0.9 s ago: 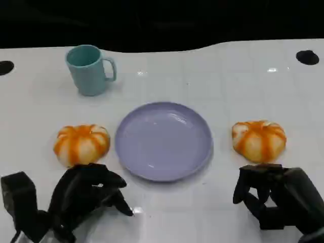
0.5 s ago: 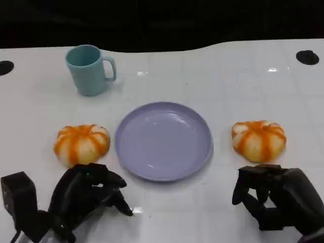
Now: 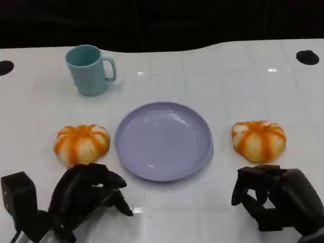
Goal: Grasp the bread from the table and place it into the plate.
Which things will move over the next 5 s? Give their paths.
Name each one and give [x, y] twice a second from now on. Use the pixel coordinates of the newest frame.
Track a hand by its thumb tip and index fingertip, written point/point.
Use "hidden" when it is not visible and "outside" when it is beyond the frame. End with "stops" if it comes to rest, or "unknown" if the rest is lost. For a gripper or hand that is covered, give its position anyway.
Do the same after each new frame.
orange striped bread: [259, 141] [259, 141] [259, 141] [259, 141] [259, 141] [259, 141] [259, 139] [254, 142] [244, 107] [202, 105] [182, 121]
hand on the left: [132, 215]/[126, 185] [132, 215]/[126, 185] [132, 215]/[126, 185] [133, 215]/[126, 185] [133, 215]/[127, 185] [134, 215]/[127, 185] [134, 214]/[128, 184] [135, 214]/[129, 184] [136, 219]/[130, 188] stops
hand on the right: [241, 195]/[233, 204] [240, 190]/[227, 191] [248, 175]/[235, 153] [262, 167]/[250, 121] [260, 166]/[247, 122] [258, 166]/[244, 123] [255, 162]/[242, 120] [248, 160]/[236, 133] [236, 131]/[230, 104] [199, 130]/[188, 103] [182, 143]/[165, 117]

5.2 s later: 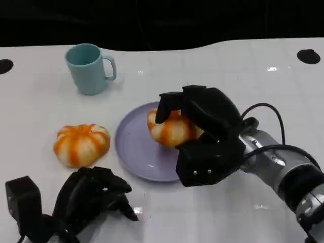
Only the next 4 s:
orange striped bread: [175, 126] [171, 136] [170, 151] stops
hand on the right: [177, 147]/[157, 122] [173, 146]/[148, 114] [169, 144]/[149, 102] [184, 149]/[166, 106] [210, 159]/[193, 140] [246, 180]/[234, 187] [252, 193]/[241, 204] [252, 193]/[242, 204] [249, 195]/[239, 206]

